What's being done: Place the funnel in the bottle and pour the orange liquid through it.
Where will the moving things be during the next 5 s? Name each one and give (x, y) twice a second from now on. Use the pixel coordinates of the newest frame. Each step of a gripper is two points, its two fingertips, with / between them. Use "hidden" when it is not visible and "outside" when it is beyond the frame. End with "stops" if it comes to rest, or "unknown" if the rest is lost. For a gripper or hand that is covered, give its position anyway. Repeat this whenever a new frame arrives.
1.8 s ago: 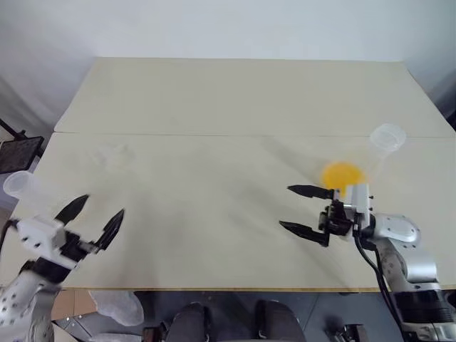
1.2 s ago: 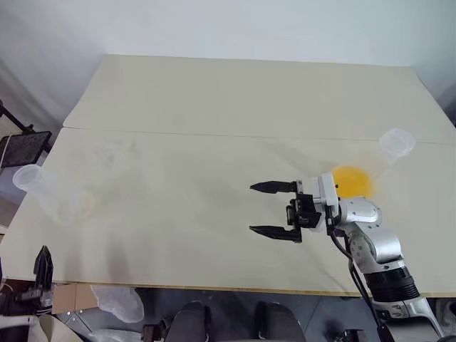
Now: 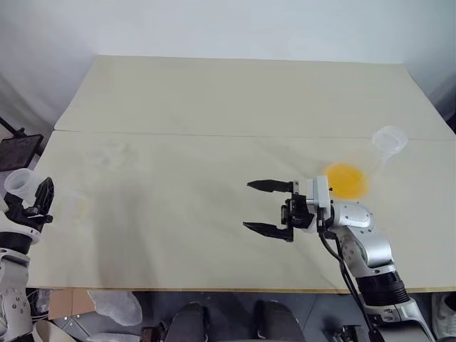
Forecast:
frosted plastic conical flask: (48, 198) (163, 170) (250, 167) (262, 170) (258, 168) (258, 169) (260, 169) (259, 169) (260, 169) stops
small clear funnel: (110, 155) (113, 152) (113, 152) (113, 152) (110, 154) (111, 154) (112, 153) (111, 153) (119, 144) (141, 121) (193, 106)
left gripper: (16, 182)/(50, 177) (158, 150)/(176, 159) (260, 146)/(268, 167) (251, 146)/(258, 173) (179, 145)/(197, 173) (94, 187)/(126, 200) (75, 194)/(113, 199) (94, 165)/(132, 167) (113, 144)/(144, 144) (140, 124)/(152, 126) (191, 112)/(194, 118)
right gripper: (247, 185)/(242, 223) (313, 190)/(295, 221) (364, 202)/(331, 226) (360, 200)/(325, 224) (323, 186)/(298, 216) (284, 182)/(271, 216) (273, 181)/(263, 216) (278, 179)/(266, 214) (286, 178)/(272, 212) (302, 180)/(284, 212) (328, 182)/(303, 210)

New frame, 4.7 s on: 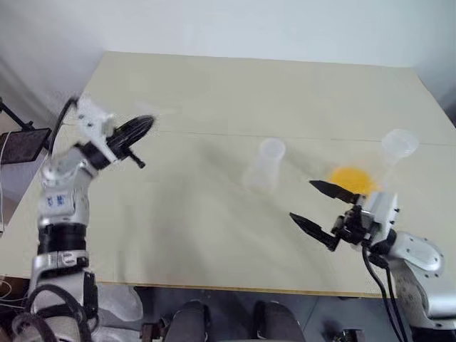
small clear funnel: (150, 112) (204, 111) (234, 122) (263, 133) (264, 138) (262, 139) (262, 140) (265, 140) (267, 140) (263, 140) (262, 140)
large clear bottle: (371, 167) (370, 166) (369, 165) (368, 165) (365, 164) (361, 163) (361, 163) (363, 164) (366, 164) (357, 159) (325, 124)
left gripper: (151, 116)/(155, 119) (203, 115)/(204, 123) (233, 123)/(230, 137) (263, 132)/(256, 150) (240, 142)/(238, 168) (205, 160)/(216, 188) (194, 166)/(210, 196) (195, 165)/(212, 195) (196, 164)/(214, 195) (199, 162)/(217, 193) (200, 158)/(218, 188)
right gripper: (309, 181)/(289, 212) (333, 182)/(307, 207) (348, 180)/(316, 201) (362, 179)/(325, 194) (388, 183)/(350, 195) (421, 189)/(381, 196) (421, 170)/(382, 175) (409, 156)/(372, 158) (398, 142)/(361, 142) (387, 136)/(352, 135) (334, 92)/(306, 111)

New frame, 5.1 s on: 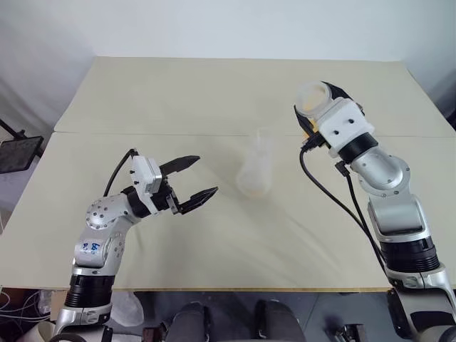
large clear bottle: (318, 116) (321, 103) (324, 94) (327, 88) (328, 85) (328, 86) (328, 87) (328, 85) (328, 80) (327, 79) (325, 78)
left gripper: (200, 157)/(218, 187) (200, 156)/(219, 186) (201, 156)/(220, 185) (201, 155)/(221, 184) (202, 153)/(222, 183) (203, 153)/(223, 183) stops
right gripper: (321, 81)/(294, 105) (304, 84)/(287, 116) (293, 86)/(283, 118) (289, 87)/(282, 120) (288, 88)/(283, 121) (287, 92)/(283, 124) (286, 96)/(283, 128) (286, 94)/(283, 126) (285, 91)/(283, 123) (283, 92)/(282, 124) (281, 92)/(281, 124)

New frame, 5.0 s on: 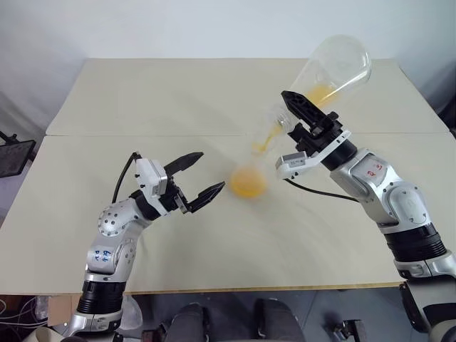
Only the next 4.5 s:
large clear bottle: (325, 78) (324, 77) (322, 75) (318, 75) (319, 77) (325, 94) (372, 126) (415, 173) (419, 178) (418, 179)
right gripper: (281, 92)/(281, 124) (280, 91)/(280, 123) (278, 89)/(279, 122) (274, 90)/(276, 123) (276, 90)/(276, 123) (299, 89)/(287, 120) (388, 94)/(353, 107) (454, 141)/(419, 142) (455, 151)/(420, 151) outside

